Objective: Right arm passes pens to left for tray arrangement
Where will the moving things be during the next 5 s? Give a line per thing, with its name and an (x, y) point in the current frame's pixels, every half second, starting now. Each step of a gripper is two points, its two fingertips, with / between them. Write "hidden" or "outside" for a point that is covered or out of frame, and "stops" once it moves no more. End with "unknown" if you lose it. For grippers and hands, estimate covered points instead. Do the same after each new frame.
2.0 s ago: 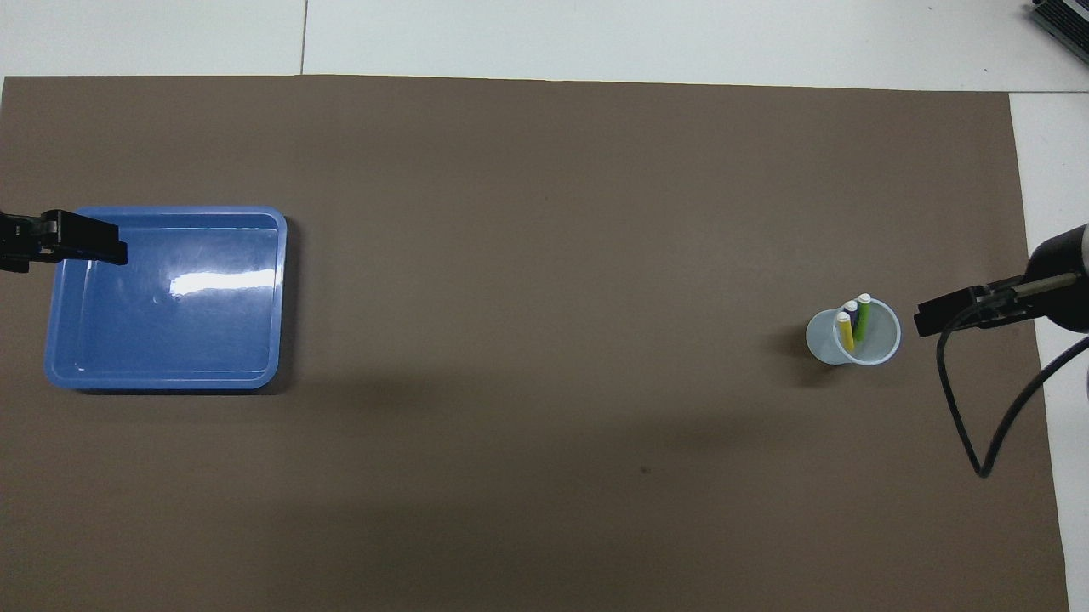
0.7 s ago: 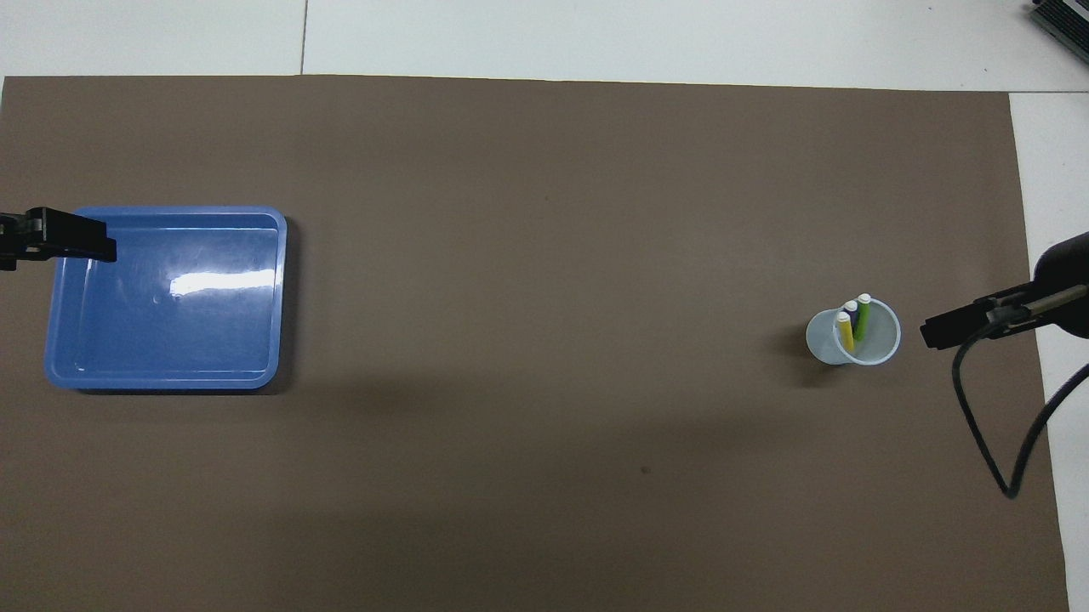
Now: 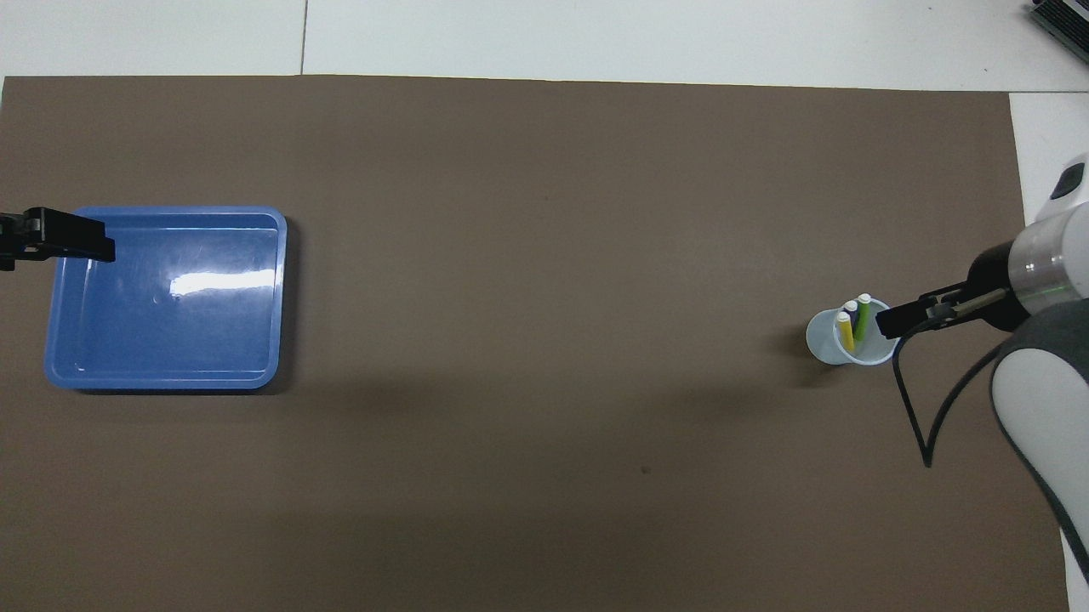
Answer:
green pen: (859, 325) (859, 325) (859, 325) (859, 325) (856, 326) (853, 330) (858, 330) (871, 320) (862, 298) (753, 270) (595, 228)
yellow pen: (847, 335) (847, 335) (847, 335) (848, 335) (849, 336) (862, 348) (864, 352) (863, 347) (871, 332) (871, 332) hidden
robot's left gripper: (104, 249)/(9, 258) (125, 251)/(34, 259) (162, 254)/(79, 261) (199, 272)/(125, 283) (249, 266)/(184, 295) (277, 265)/(215, 295) (287, 270)/(227, 302) (323, 272)/(274, 320) (395, 270)/(357, 330) (392, 263)/(362, 331) (398, 248)/(390, 329)
robot's right gripper: (964, 300)/(886, 323) (909, 289)/(842, 309) (898, 286)/(841, 301) (885, 304)/(833, 314) (873, 311)/(836, 318) (865, 314)/(852, 316) (876, 318)/(864, 321) (898, 296)/(884, 300) (900, 267)/(886, 273) (776, 243)/(762, 244) (624, 228)/(611, 224)

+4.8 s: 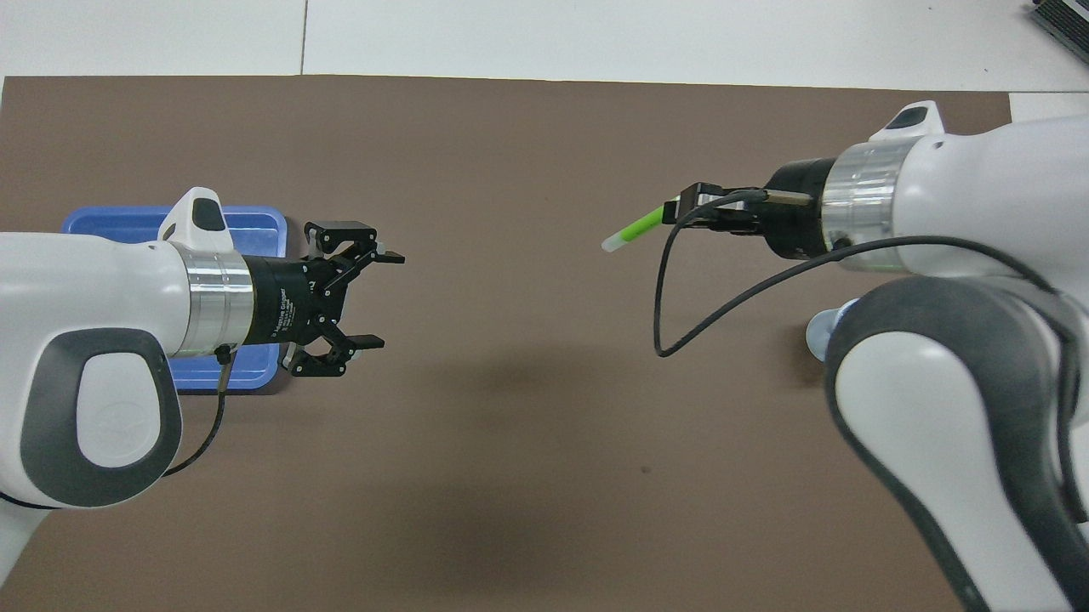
green pen: (642, 226) (510, 231) (488, 236) (493, 235) (488, 240) (487, 252) (487, 260) (487, 261) (481, 261) (455, 276) (393, 299)
robot's left gripper: (395, 257)/(378, 334) (409, 220)/(422, 303) (431, 218)/(453, 301) (454, 212)/(485, 293) (494, 221)/(527, 295) (504, 227)/(524, 271) (508, 237)/(515, 251) (511, 239)/(518, 253) (496, 239)/(501, 254) (441, 271)/(439, 286) (373, 301)/(366, 313)
robot's right gripper: (679, 217)/(667, 215) (549, 239)/(537, 232) (534, 244)/(523, 235) (534, 244)/(523, 236) (530, 248)/(518, 239) (531, 251)/(520, 243) (534, 252)/(522, 244) (540, 256)/(516, 238) (605, 270)/(543, 241) (745, 284)/(675, 291) (875, 317)/(806, 347)

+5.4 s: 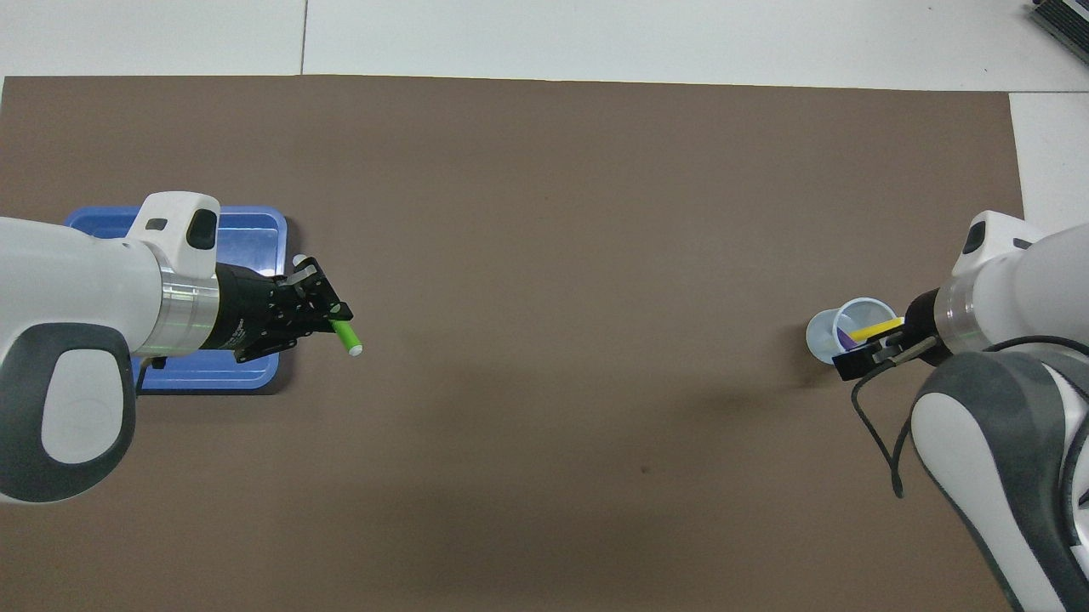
green pen: (332, 315) (240, 306) (225, 297) (216, 290) (220, 294) (221, 301) (211, 301) stops
purple pen: (849, 343) (849, 343) (849, 343) (849, 343) (849, 343) (849, 343) (849, 343) (851, 340) (861, 332) (866, 316) (807, 277)
robot's left gripper: (304, 314)/(293, 321) (249, 316)/(237, 319) (221, 306)/(209, 308) (226, 296)/(215, 297) (229, 305)/(219, 306) (231, 307)/(220, 308) (246, 304)/(204, 308) (244, 303)/(203, 307) (236, 288)/(187, 293) (214, 276)/(161, 286) (256, 236)/(213, 272)
robot's right gripper: (902, 340)/(840, 367) (914, 353)/(863, 375) (914, 355)/(868, 367) (896, 359)/(849, 360) (887, 361)/(847, 361) (881, 364)/(847, 364) (871, 361)/(856, 361) (875, 360)/(864, 362) (893, 349)/(881, 352) (925, 335)/(913, 339) (865, 296)/(853, 298)

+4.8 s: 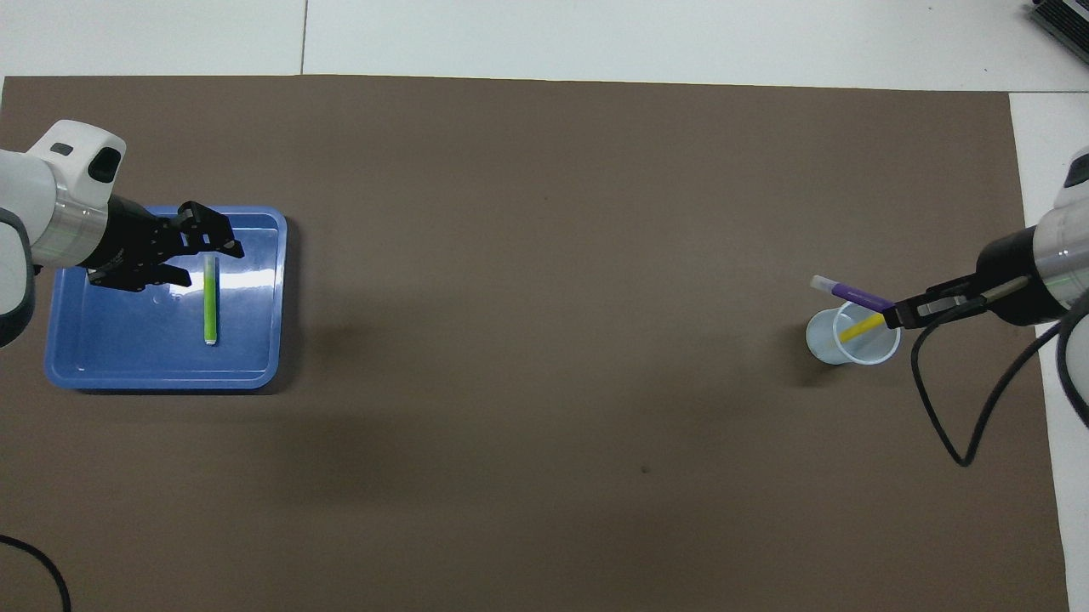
purple pen: (858, 297) (714, 240) (615, 218) (545, 226) (505, 245) (492, 279) (497, 297) (490, 296) stops
robot's left gripper: (235, 250)/(187, 276) (281, 209)/(252, 263) (331, 170)/(325, 240) (383, 161)/(393, 239) (442, 184)/(453, 261) (453, 205)/(456, 282) (424, 212)/(424, 287) (453, 223)/(457, 295) (479, 240)/(488, 308) (486, 254)/(486, 319) (486, 265)/(484, 319)
robot's right gripper: (908, 316)/(896, 320) (758, 269)/(745, 269) (641, 252)/(628, 249) (562, 252)/(549, 248) (520, 278)/(507, 274) (510, 318)/(496, 316) (525, 329)/(511, 329) (520, 325)/(505, 326) stops

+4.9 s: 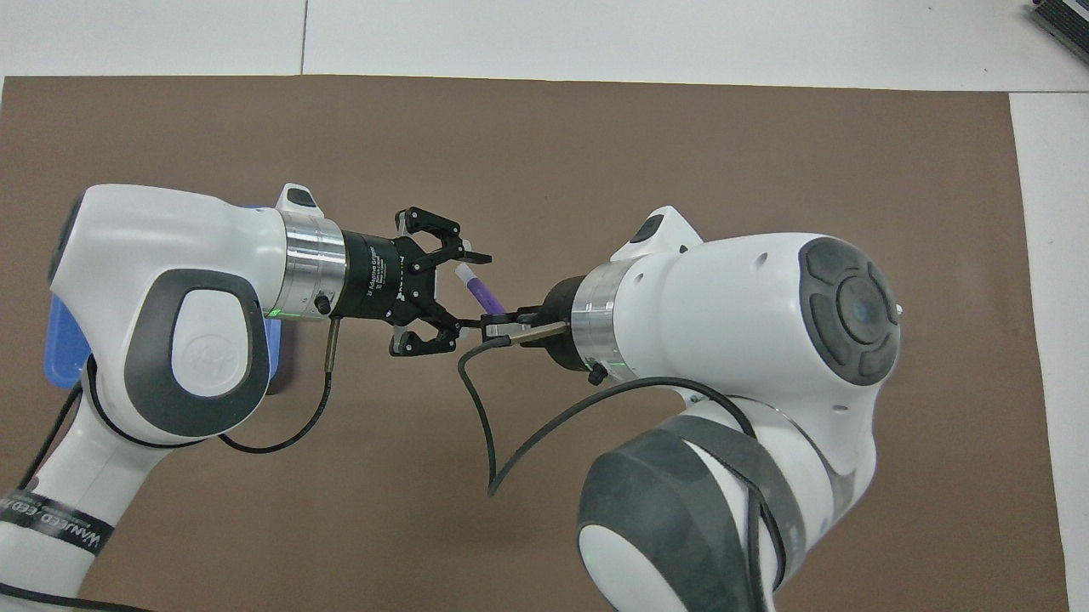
purple pen: (485, 296) (485, 296) (476, 299) (476, 296) (473, 297) (445, 317) (407, 336) (297, 332) (144, 317) (122, 305) (142, 298)
robot's left gripper: (485, 262)/(483, 321) (488, 274)/(487, 313) (490, 290)/(488, 310) (487, 288)/(486, 303) (474, 281)/(473, 296) (462, 303)/(458, 318) (380, 332)/(370, 342) (249, 325)/(236, 329) (132, 312)/(118, 313) (131, 301)/(118, 302) (150, 294)/(138, 295)
robot's right gripper: (513, 327)/(499, 328) (513, 327)/(499, 328) (516, 319)/(502, 320) (533, 313)/(501, 315) (685, 263)/(611, 277) (848, 248)/(784, 280) (929, 275)/(872, 310) (923, 301)/(885, 324) (915, 306)/(883, 324) (898, 307)/(869, 319) (889, 310)/(877, 315)

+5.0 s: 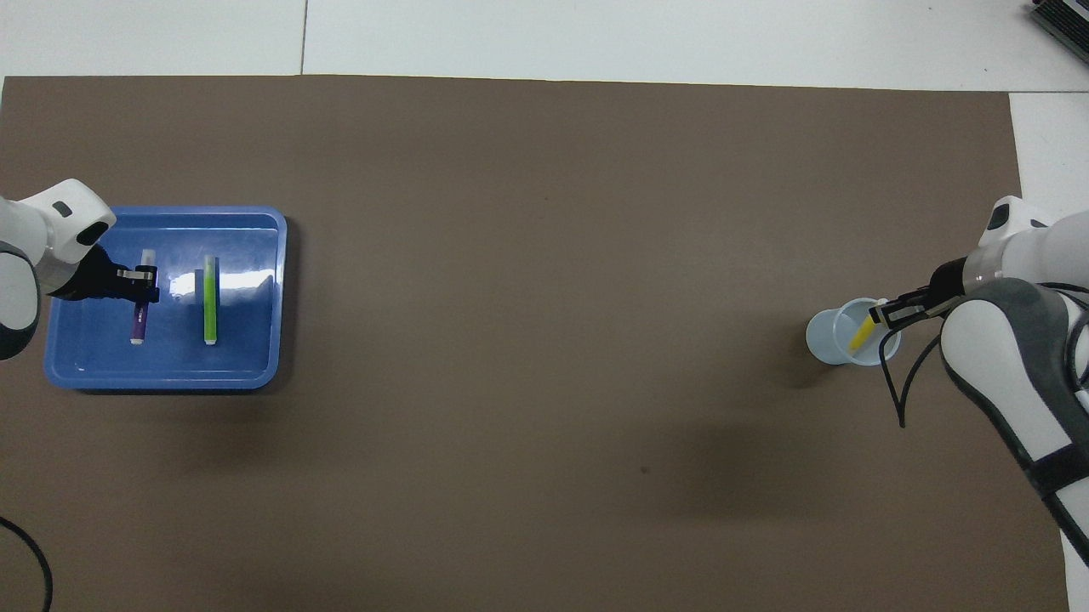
purple pen: (143, 297) (150, 297) (158, 297) (167, 297) (165, 297) (165, 297) (165, 297) (165, 297) hidden hidden (165, 297)
yellow pen: (864, 330) (868, 330) (821, 325) (773, 319) (640, 311) (580, 308) (520, 316) (506, 302) stops
robot's left gripper: (152, 294)/(140, 294) (158, 293)/(146, 293) (167, 292)/(155, 292) (182, 286)/(133, 289) (181, 281)/(133, 286) (193, 246)/(148, 272) (244, 223)/(216, 277) (293, 225)/(285, 292) (370, 237)/(383, 300) (435, 263)/(449, 324) (481, 266)/(495, 323)
robot's right gripper: (888, 310)/(877, 314) (891, 315)/(880, 319) (887, 298)/(876, 303) (807, 296)/(793, 301) (675, 292)/(660, 291) (597, 297)/(584, 293) (561, 304)/(549, 299) (540, 295)/(527, 291) stops

